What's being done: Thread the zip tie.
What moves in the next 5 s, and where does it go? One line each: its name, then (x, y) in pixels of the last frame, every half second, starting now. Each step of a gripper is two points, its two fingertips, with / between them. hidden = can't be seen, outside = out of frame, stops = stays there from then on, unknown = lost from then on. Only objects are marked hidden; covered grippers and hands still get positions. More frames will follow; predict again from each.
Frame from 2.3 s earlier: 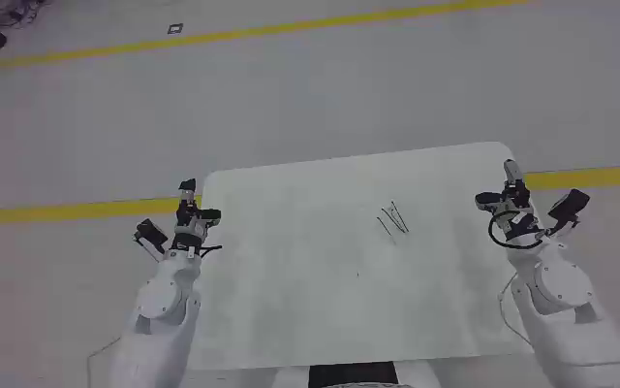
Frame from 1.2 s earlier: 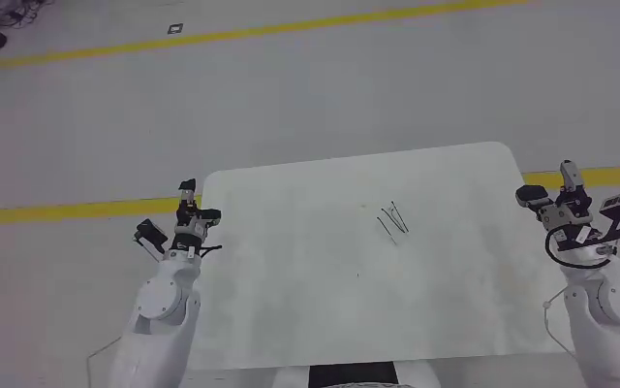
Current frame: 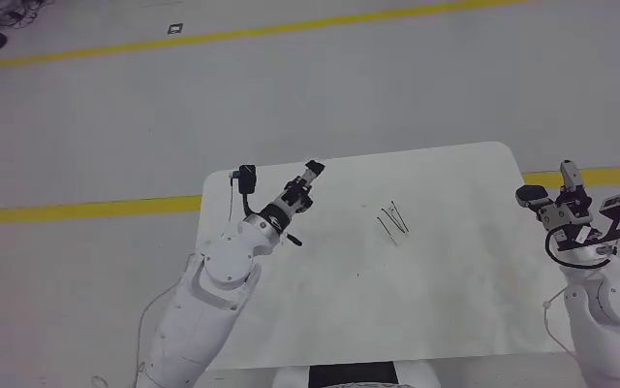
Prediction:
robot's left gripper: (304, 195)/(320, 163) (332, 207)/(358, 181) (332, 207)/(358, 181) (359, 208)/(404, 201) (363, 211)/(408, 203) (376, 218)/(426, 216) (376, 216)/(427, 216) (369, 213)/(422, 218) (368, 210)/(422, 214) (380, 218)/(434, 224) (385, 230)/(440, 239)

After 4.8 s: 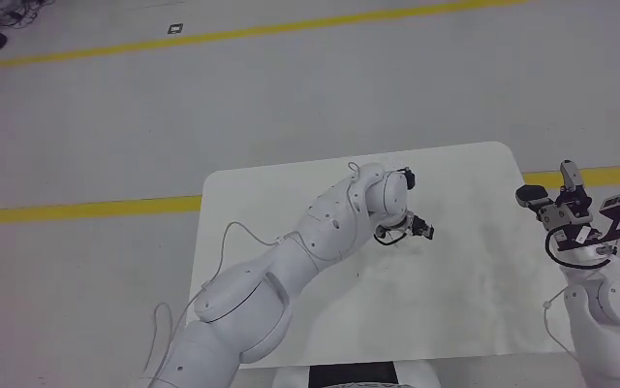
robot's left gripper: (382, 228)/(437, 235) (389, 230)/(443, 239) (387, 226)/(441, 237) (381, 224)/(435, 235) (378, 222)/(430, 233) (369, 215)/(421, 224) (380, 217)/(434, 223) (380, 219)/(434, 222) (372, 208)/(423, 211) (367, 215)/(420, 220) (371, 213)/(425, 218)

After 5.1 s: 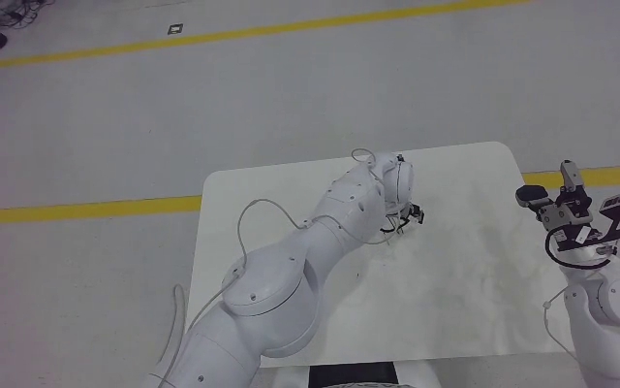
robot's left gripper: (372, 215)/(426, 220) (381, 225)/(429, 228) (383, 224)/(415, 227) (381, 227)/(413, 231) (386, 228)/(412, 230) (392, 226)/(416, 227) (389, 228)/(413, 230) (383, 227)/(407, 229) (389, 223)/(409, 223) (388, 227)/(409, 228) (386, 232)/(412, 236)

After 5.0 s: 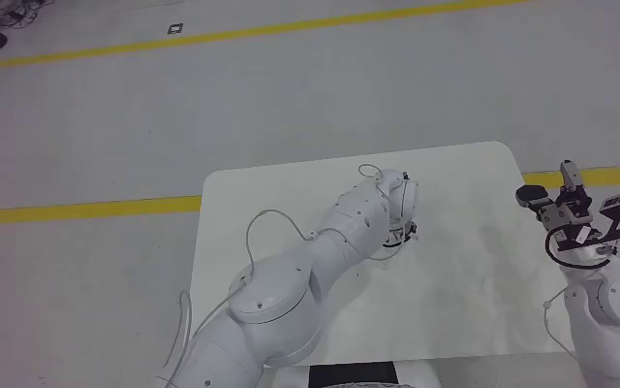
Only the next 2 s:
robot's left gripper: (386, 232)/(412, 236) (384, 227)/(409, 230) (385, 223)/(405, 226) stops

